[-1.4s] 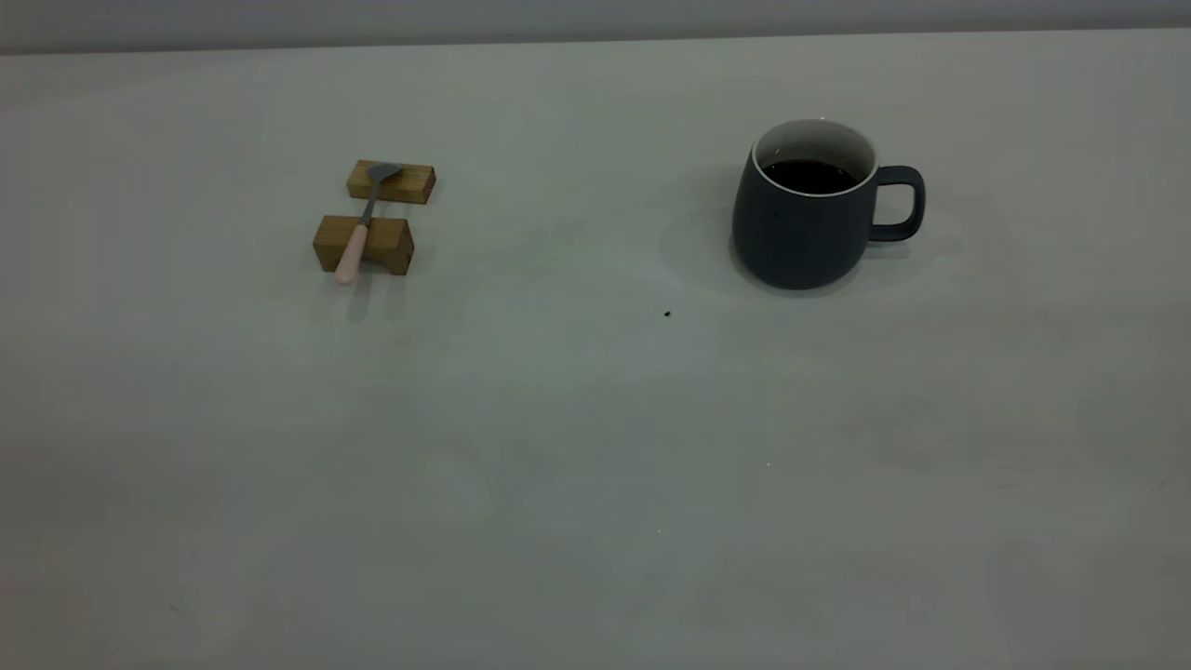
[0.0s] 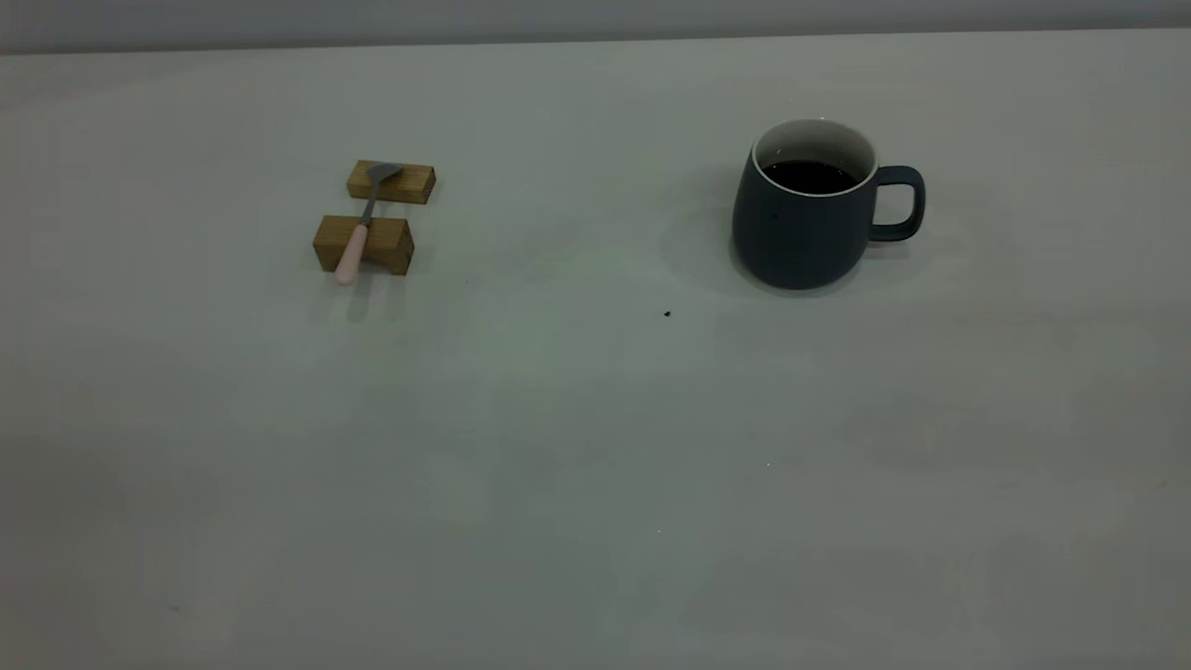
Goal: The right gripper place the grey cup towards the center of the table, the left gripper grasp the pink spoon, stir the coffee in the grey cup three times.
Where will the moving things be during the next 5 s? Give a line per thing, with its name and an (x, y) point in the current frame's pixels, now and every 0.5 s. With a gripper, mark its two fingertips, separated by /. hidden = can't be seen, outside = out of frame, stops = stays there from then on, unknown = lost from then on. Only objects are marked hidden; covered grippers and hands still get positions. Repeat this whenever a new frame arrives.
grey cup of coffee: (817, 205) (817, 205) (817, 205) (817, 205) (816, 203) (789, 207) (735, 206) (677, 199) (638, 194) stops
robot's right gripper: outside outside outside (1034, 143)/(1052, 90) (932, 211)/(913, 167) (872, 207)/(859, 164) (791, 222)/(783, 178) (708, 198)/(711, 153) (717, 30)/outside outside outside

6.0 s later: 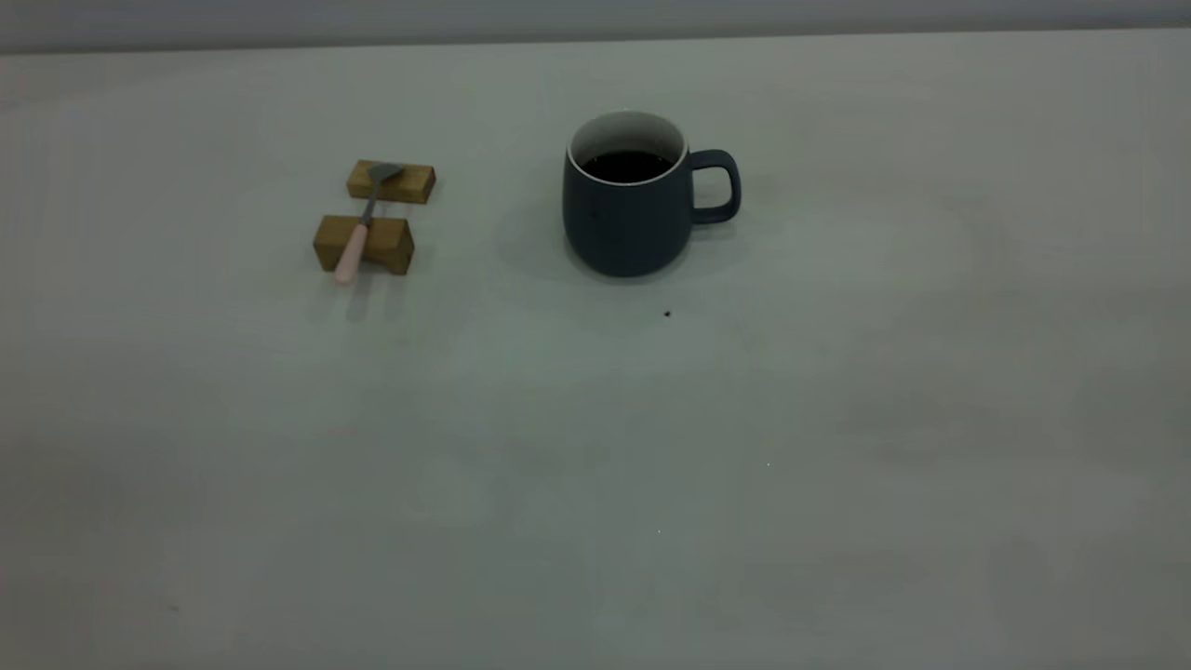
robot's left gripper: outside outside outside outside outside outside (136, 152)/(223, 145) (270, 225)/(345, 218) (324, 250)/(395, 246) (336, 284)/(404, 280) (356, 283)/(392, 281)

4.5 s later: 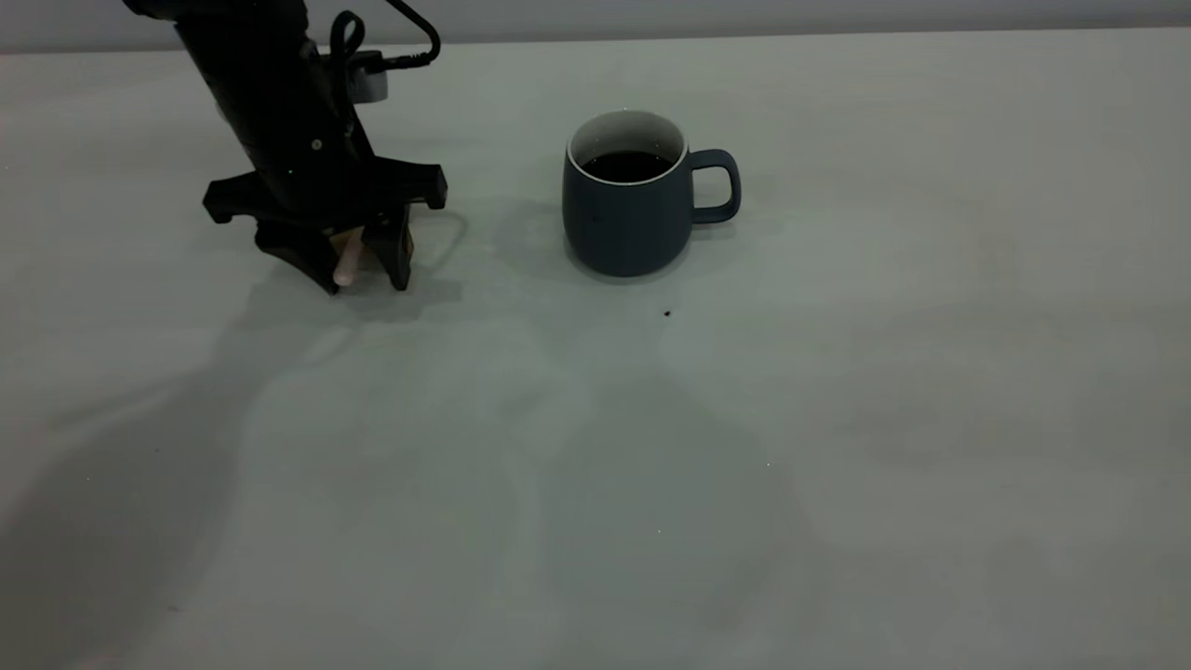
grey cup of coffee: (638, 194) (638, 194) (638, 194) (638, 194) (638, 194) (638, 194) (638, 194) (637, 196) (633, 209) (626, 218) (622, 222)
pink-handled spoon: (365, 223) (367, 222) (383, 134) (536, 7) (575, 35) (614, 63) (618, 82) (618, 101) (641, 133) (646, 127) (648, 127)
robot's left gripper: (337, 282)/(405, 279) (358, 283)/(390, 281) (391, 190)/(404, 186) outside outside outside (729, 64)/(725, 56) (668, 49)/(664, 42) (750, 80)/(747, 73) (670, 104)/(667, 99) (740, 83)/(737, 76)

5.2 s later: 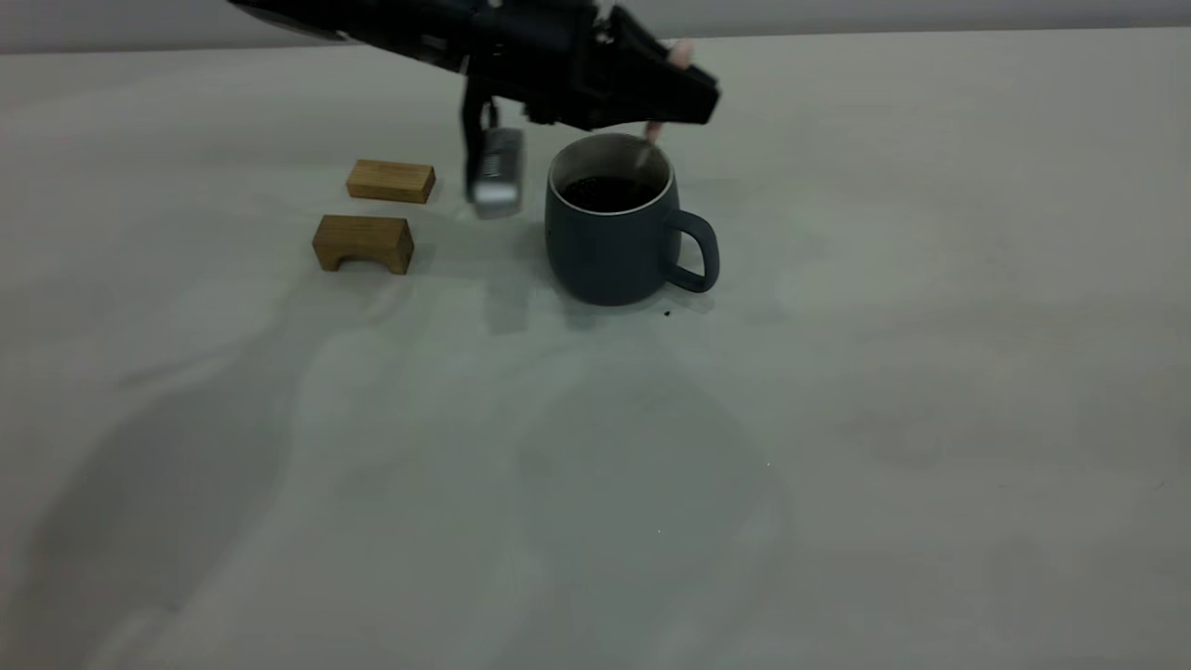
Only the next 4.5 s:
pink-handled spoon: (651, 136) (604, 144) (615, 148) (634, 156) (646, 160) stops
robot's left gripper: (709, 110)/(708, 104) (658, 113)/(655, 108) (666, 119)/(663, 106) (621, 134)/(662, 50) outside outside outside outside outside outside

